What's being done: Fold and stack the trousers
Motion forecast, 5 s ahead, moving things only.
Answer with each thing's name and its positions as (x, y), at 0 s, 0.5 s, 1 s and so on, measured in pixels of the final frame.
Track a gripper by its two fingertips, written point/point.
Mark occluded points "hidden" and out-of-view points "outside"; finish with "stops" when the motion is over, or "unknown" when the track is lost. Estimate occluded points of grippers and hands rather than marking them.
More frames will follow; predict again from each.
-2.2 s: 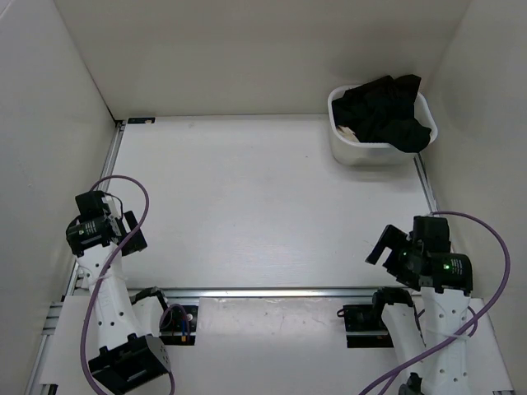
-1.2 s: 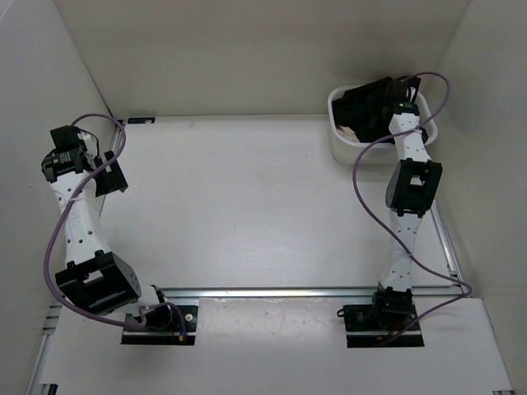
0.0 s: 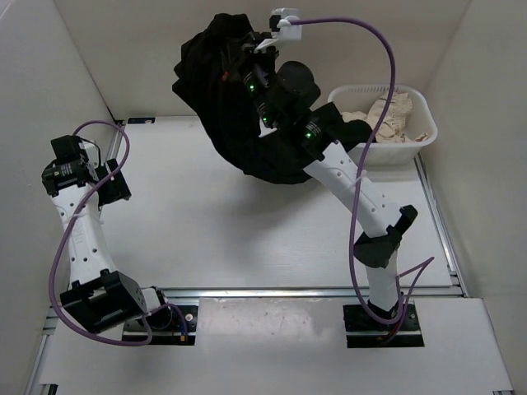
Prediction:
black trousers: (251, 115) (227, 107) (239, 175) (268, 225) (268, 225) (266, 220) (264, 208) (268, 197) (268, 197) (258, 185) (239, 167)
robot's left gripper: (101, 207)/(127, 197) (98, 205)/(125, 194) (99, 199)/(127, 188) (162, 229)/(186, 237) (179, 261)/(195, 274) (179, 260)/(179, 260) (164, 178)/(173, 179) (143, 210)/(167, 206) (177, 215)/(196, 209) (178, 182)/(178, 182) (129, 169)/(130, 169)
robot's right gripper: (222, 35)/(222, 35) (180, 21)/(180, 21) (303, 133)/(314, 137) (352, 211)/(378, 227) (313, 177)/(337, 188) (316, 201)/(316, 202) (343, 231)/(351, 236) (331, 213)/(349, 227) (325, 213)/(338, 221) (325, 181)/(325, 181) (335, 172)/(335, 172)

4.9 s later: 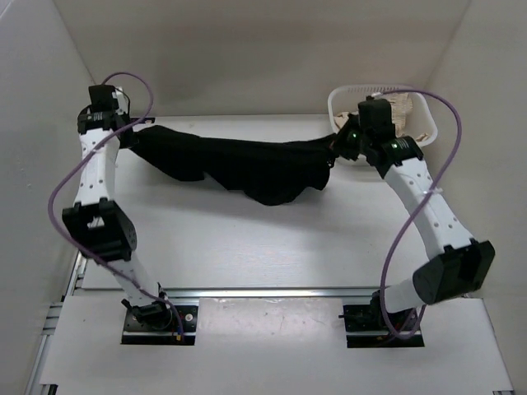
black trousers: (239, 163) (240, 178) (242, 193) (238, 194) (222, 167) (242, 194) (260, 207) (261, 208) (261, 207) (260, 195) (261, 243)
robot's left gripper: (128, 146)/(128, 146) (124, 234)/(147, 231) (126, 224)/(144, 212) (166, 215)/(166, 215) (107, 151)/(107, 151) (139, 204)/(157, 203) (102, 221)/(122, 210) (114, 207)/(131, 197) (132, 207)/(132, 207) (97, 187)/(97, 187) (101, 257)/(101, 257)
robot's right gripper: (327, 145)/(327, 145) (353, 224)/(372, 241) (347, 218)/(362, 236) (341, 220)/(348, 230) (332, 139)/(332, 139) (361, 187)/(361, 187) (393, 194)/(393, 194) (390, 207)/(390, 207) (390, 205)/(390, 205) (399, 191)/(399, 191) (397, 262)/(397, 262)

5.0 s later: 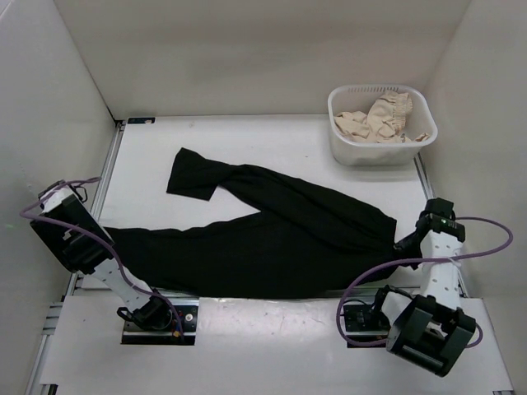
robot's left gripper: (101, 257)/(101, 257) (85, 246)/(107, 235) (147, 189)/(168, 184) (175, 195)/(175, 195) (131, 161)/(131, 161) (127, 192)/(147, 191) (117, 222)/(136, 214) (145, 221)/(155, 217) (108, 197)/(108, 197) (86, 190)/(86, 190) (87, 254)/(87, 254)
robot's right gripper: (397, 262)/(397, 262) (403, 240)/(420, 265) (384, 202)/(400, 223) (384, 219)/(384, 219) (381, 203)/(381, 203) (395, 192)/(395, 192) (396, 191)/(396, 191) (395, 193)/(395, 193) (415, 188)/(415, 188) (416, 190)/(416, 190) (400, 258)/(400, 258)

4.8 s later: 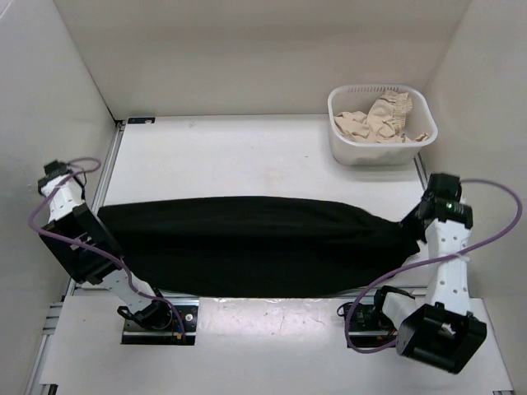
black trousers: (255, 246) (254, 250) (254, 254) (255, 255) (258, 255) (262, 233) (266, 220) stops
robot's left gripper: (84, 240)/(84, 240) (81, 245)/(81, 245) (83, 250)/(83, 250) (75, 271)/(93, 261) (113, 258)/(130, 254) (117, 242)/(130, 241) (118, 234)/(134, 233) (120, 237)/(138, 234) (122, 238)/(139, 235) (125, 240)/(142, 237) (125, 241)/(142, 238)
robot's right gripper: (406, 233)/(406, 233) (407, 252)/(407, 252) (423, 264)/(423, 264) (422, 259)/(437, 283) (375, 256)/(381, 260) (370, 227)/(374, 230) (372, 198)/(394, 211) (380, 239)/(396, 260) (395, 241)/(395, 241) (408, 188)/(408, 188) (395, 217)/(414, 231)

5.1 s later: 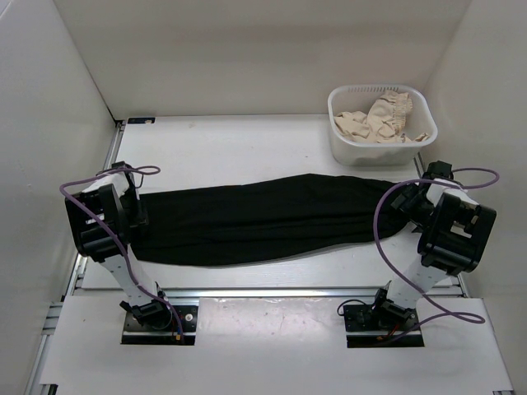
black trousers: (265, 220) (265, 220) (269, 223) (240, 228) (235, 227) (235, 227) (235, 227) (235, 227) (300, 229) (330, 218) (316, 222)
robot's left gripper: (125, 241)/(142, 238) (125, 243)/(142, 240) (139, 241)/(157, 239) (142, 241)/(159, 240) (142, 241)/(159, 240) (141, 241)/(159, 241) (139, 235)/(157, 235) (137, 234)/(156, 234) (133, 224)/(153, 223) stops
robot's right gripper: (395, 215)/(414, 230) (401, 220)/(401, 220) (400, 185)/(401, 186) (253, 196)/(254, 196) (236, 217)/(238, 216) (227, 235)/(249, 217) (306, 223)/(333, 227) (304, 233)/(306, 234) (375, 214)/(375, 214) (294, 199)/(294, 199) (248, 221)/(263, 219)

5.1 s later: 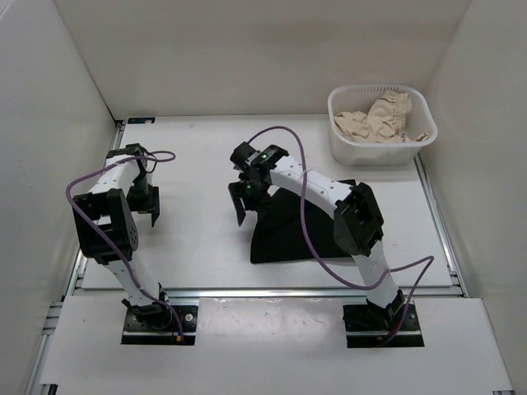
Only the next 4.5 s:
black trousers: (312, 223) (312, 223) (312, 223) (308, 218) (307, 216) (307, 216) (285, 212) (263, 209) stops
robot's left gripper: (133, 226)/(153, 225) (185, 176)/(206, 180) (283, 198)/(300, 212) (278, 188)/(278, 188) (240, 187)/(254, 195) (216, 186)/(232, 192) (182, 196)/(199, 199) (170, 200)/(188, 202) (133, 205)/(154, 202) (124, 206)/(145, 202)
robot's right gripper: (240, 224)/(257, 221) (298, 210)/(323, 210) (352, 224)/(377, 235) (343, 240)/(367, 252) (343, 233)/(367, 243) (375, 215)/(375, 215) (333, 216)/(333, 216) (318, 216)/(319, 217) (369, 198)/(394, 214) (386, 202)/(415, 217)

